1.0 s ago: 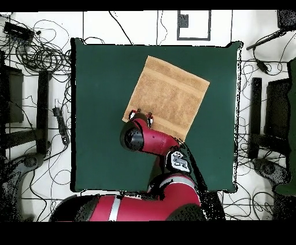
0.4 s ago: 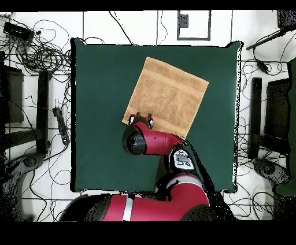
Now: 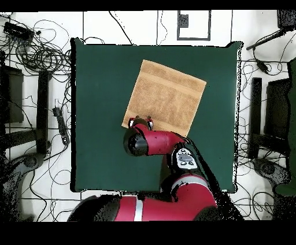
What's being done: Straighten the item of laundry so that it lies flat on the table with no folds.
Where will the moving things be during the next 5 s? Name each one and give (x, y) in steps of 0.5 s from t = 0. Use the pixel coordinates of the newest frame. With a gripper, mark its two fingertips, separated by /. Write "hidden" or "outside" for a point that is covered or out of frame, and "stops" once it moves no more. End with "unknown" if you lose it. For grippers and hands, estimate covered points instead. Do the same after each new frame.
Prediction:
gripper: (138, 117)/(146, 118) (138, 120)/(146, 120) (139, 122)/(147, 121) (141, 125)/(149, 123) (142, 127)/(150, 124) (144, 128)/(151, 124) (144, 128)/(151, 124) (144, 128)/(151, 124) (145, 129)/(153, 125) stops

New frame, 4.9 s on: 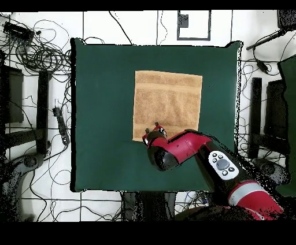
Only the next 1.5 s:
gripper: (147, 130)/(154, 125) (147, 130)/(154, 126) (153, 144)/(160, 139) (166, 160)/(175, 158)

